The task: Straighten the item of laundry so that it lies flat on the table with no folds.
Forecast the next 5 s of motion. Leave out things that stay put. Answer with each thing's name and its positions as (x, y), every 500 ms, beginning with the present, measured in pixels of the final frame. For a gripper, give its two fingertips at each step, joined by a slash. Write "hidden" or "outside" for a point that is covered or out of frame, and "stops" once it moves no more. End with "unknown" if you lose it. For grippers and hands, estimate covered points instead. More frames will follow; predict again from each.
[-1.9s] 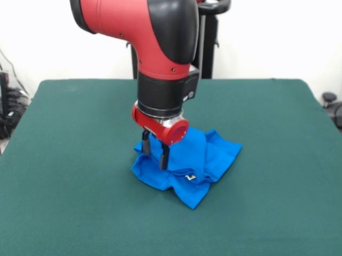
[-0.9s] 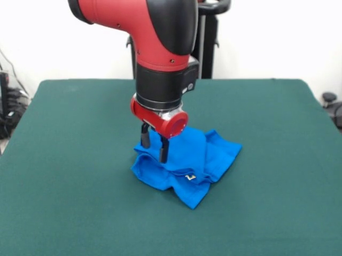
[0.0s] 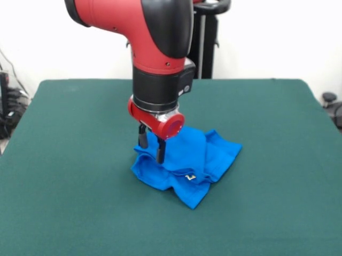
blue T-shirt: (185, 162) (185, 162) (184, 162) (184, 162) (184, 162) (182, 162) (182, 162) (182, 162) (177, 154) (171, 143) (167, 140)
gripper: (157, 163)/(145, 152) (158, 164)/(146, 153) (155, 164)/(143, 153) (153, 163)/(141, 152) (153, 165)/(141, 154) (146, 163)/(146, 162) (146, 163)/(146, 162) (147, 160)/(147, 160) (149, 137)/(149, 137) (145, 123)/(145, 123) (142, 123)/(142, 122)

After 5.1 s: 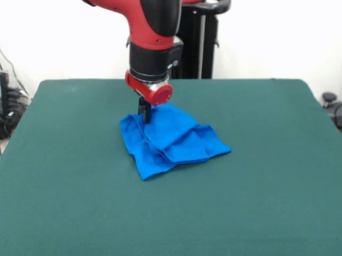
blue T-shirt: (167, 139) (170, 137) (173, 127) (175, 106) (187, 91) (196, 83) (190, 87) (189, 92) (188, 91) (182, 92) (177, 84)
gripper: (143, 122)/(143, 122) (151, 117)/(151, 117) (158, 102)/(158, 102) (164, 79)/(164, 78) (181, 60)/(181, 60) (186, 54)/(185, 54) (180, 60)/(180, 60) (179, 70)/(179, 70) (179, 65)/(179, 65) (172, 66)/(172, 66) (167, 58)/(167, 58)

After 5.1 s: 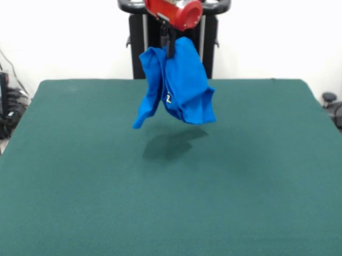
blue T-shirt: (177, 83) (177, 78) (175, 82) (167, 105) (161, 122) stops
gripper: (167, 58)/(167, 58) (166, 49)/(166, 49) (167, 53)/(167, 53) (166, 66)/(158, 60) (169, 68)/(156, 59) (169, 70)/(156, 60) (152, 100)/(139, 90) (147, 120)/(134, 109) (153, 135)/(140, 125) (151, 135)/(138, 126) (152, 138)/(139, 129)

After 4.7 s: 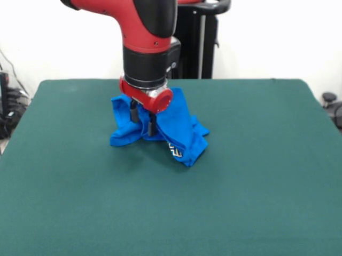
gripper: (149, 135)/(136, 126) (156, 139)/(143, 130) (159, 147)/(146, 138) (161, 150)/(148, 142) (163, 151)/(150, 143) (157, 147)/(157, 147) (158, 147)/(158, 147) (165, 145)/(165, 145) (168, 139)/(168, 139) (167, 137)/(167, 137) (174, 151)/(174, 151)

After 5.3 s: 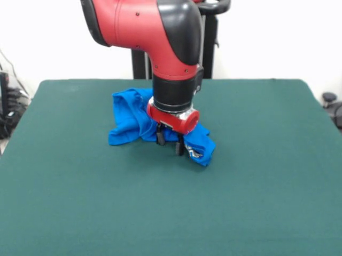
blue T-shirt: (163, 122) (163, 122) (163, 122) (163, 122) (164, 121) (167, 117) (174, 112) (178, 109) stops
gripper: (177, 155)/(164, 147) (177, 155)/(163, 147) (177, 154)/(163, 147) (178, 154)/(165, 147) (188, 155)/(174, 148) (198, 149)/(184, 143) (214, 141)/(200, 135) (219, 135)/(204, 129) (228, 133)/(213, 128) (239, 128)/(224, 123) (239, 122)/(224, 118)

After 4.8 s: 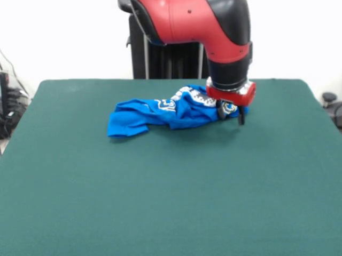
gripper: (240, 125)/(225, 120) (234, 119)/(219, 114) (232, 112)/(216, 108) (229, 111)/(214, 106) (215, 120)/(200, 114) (197, 123)/(183, 116) (189, 123)/(176, 116) (189, 125)/(176, 118) (189, 130)/(176, 123) (189, 134)/(177, 127) (184, 131)/(178, 128)

